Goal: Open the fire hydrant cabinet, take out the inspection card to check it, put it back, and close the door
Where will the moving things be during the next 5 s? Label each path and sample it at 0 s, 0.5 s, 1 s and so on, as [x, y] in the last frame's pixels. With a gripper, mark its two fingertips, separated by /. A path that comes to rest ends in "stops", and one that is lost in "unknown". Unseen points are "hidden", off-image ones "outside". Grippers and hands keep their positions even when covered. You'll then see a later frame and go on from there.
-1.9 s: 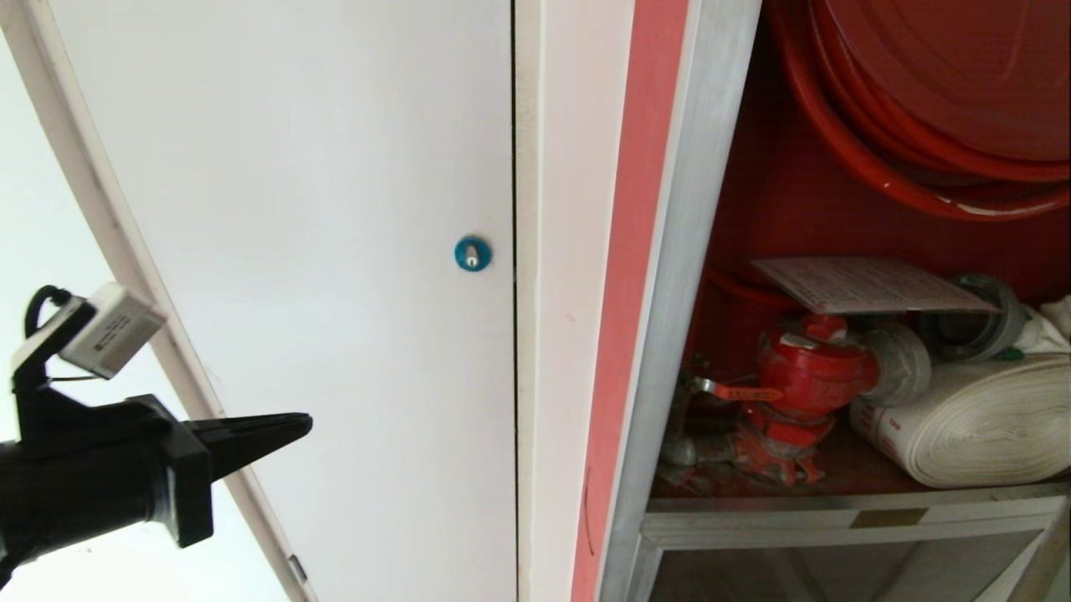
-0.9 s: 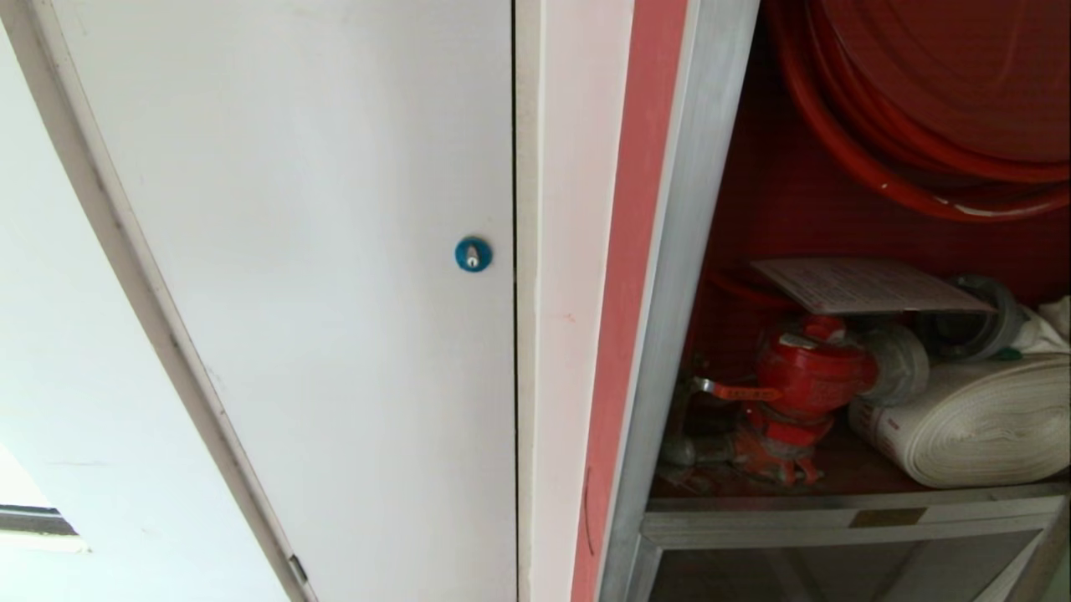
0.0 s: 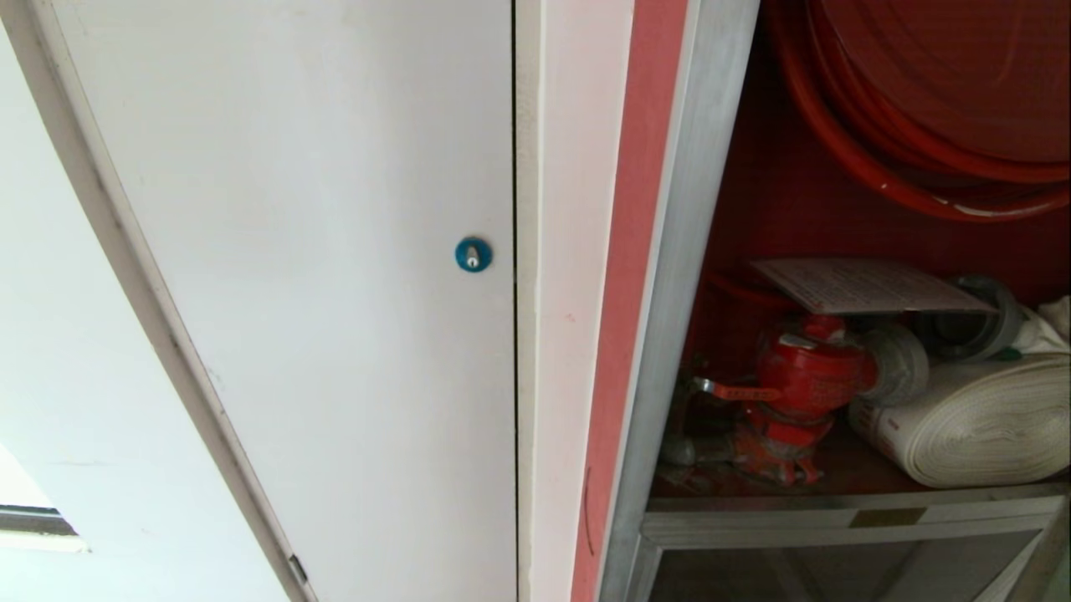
metal-framed glass cabinet door: hidden hidden hidden hidden hidden hidden [1036, 538] [990, 437] [922, 294] [878, 225] [857, 202]

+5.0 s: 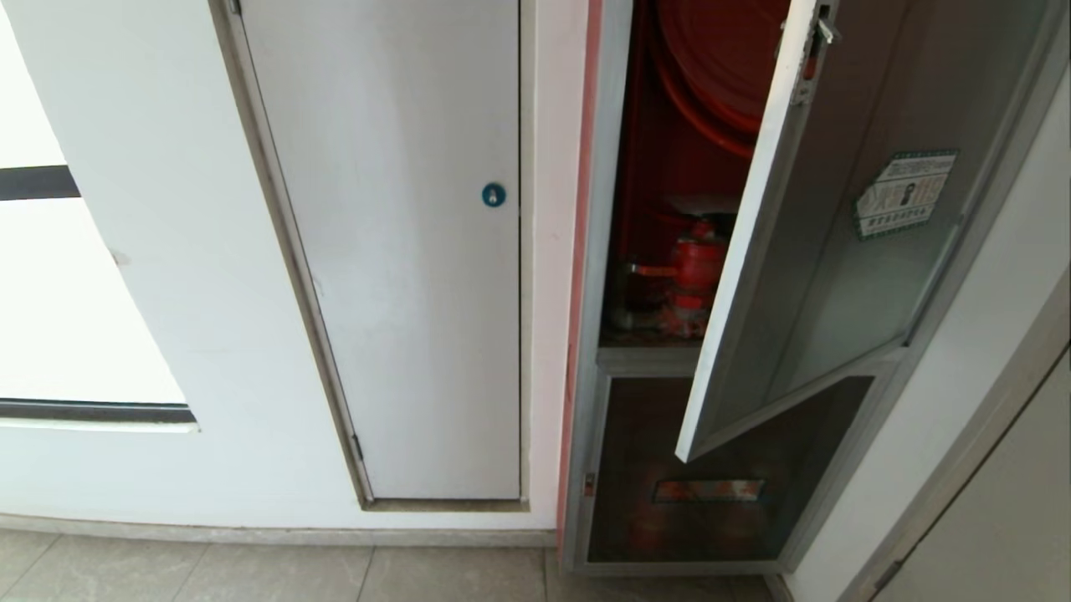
right gripper: outside outside outside outside outside outside outside [988, 402]/[993, 392] [793, 284]/[795, 276] [701, 246]/[704, 239] [672, 219]/[678, 216]

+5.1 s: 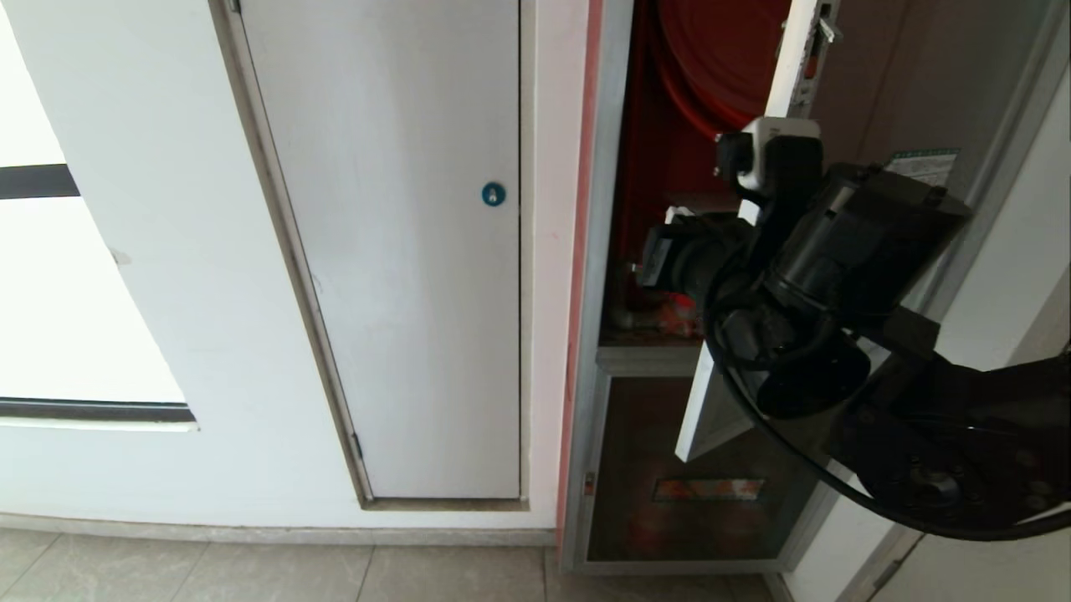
metal-framed glass cabinet door: [857, 202] [857, 202] [857, 202] [857, 202] [857, 202] [859, 202] [869, 203] [888, 205] [912, 211] [935, 222] [951, 242]
right gripper: [668, 216]/[674, 212] [665, 203]/[672, 200] [679, 188]/[685, 185] [697, 168]/[704, 165] [715, 151]/[722, 148] [731, 145]/[738, 141] [753, 147]/[760, 144] [786, 156]/[795, 152] [838, 152]/[847, 149] [901, 148]/[910, 145] [953, 147]/[963, 144]

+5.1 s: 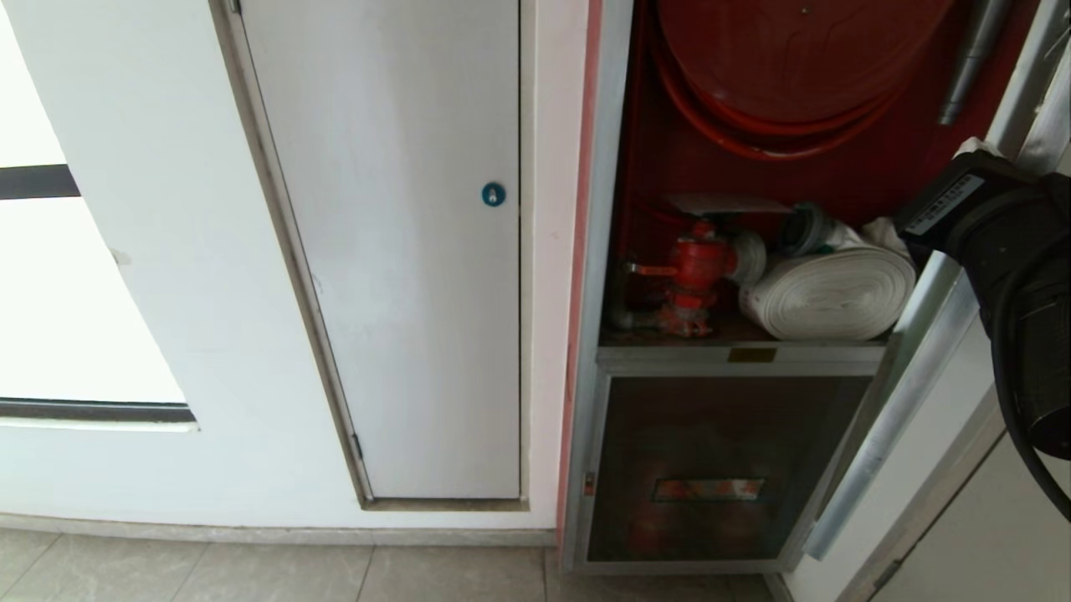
metal-framed glass cabinet door: [956, 247] [962, 257] [975, 280] [987, 301] [993, 314] [997, 318] [1003, 300] [1007, 282] [1007, 275] [1007, 271] [1007, 265]
right gripper: [966, 147]/[976, 144] [974, 158]/[984, 155] [1001, 174]/[1011, 170] [1034, 189]/[1043, 185] [1064, 199]/[1069, 196] outside outside outside outside outside outside

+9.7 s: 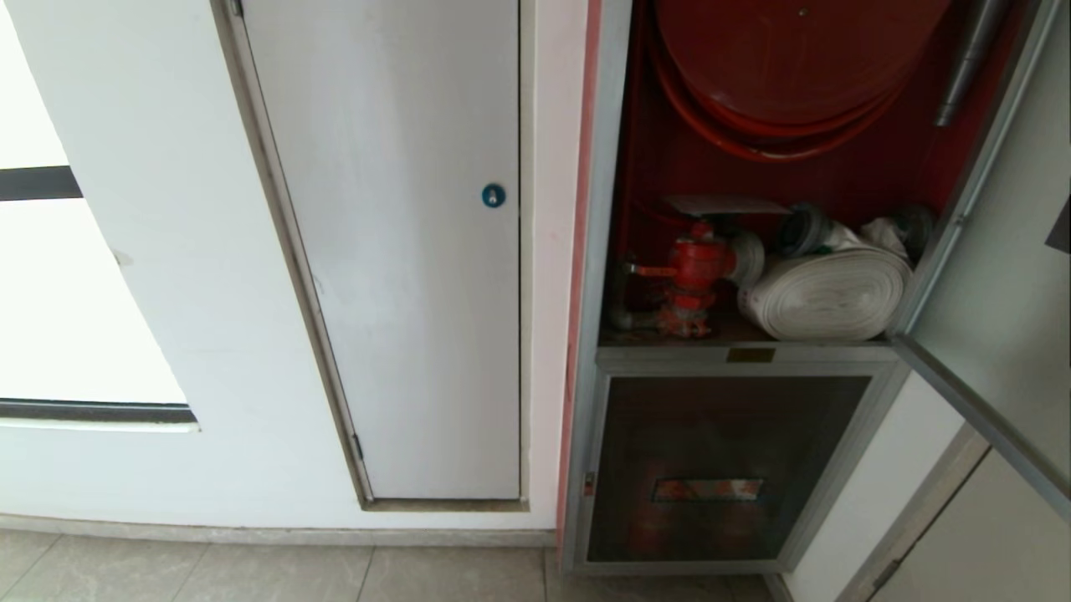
metal-framed glass cabinet door: [1007, 261] [1007, 261] [1007, 261] [1007, 261] [1007, 261] [1007, 261] [1007, 261] [1007, 261] [1017, 307] [1033, 363] hidden

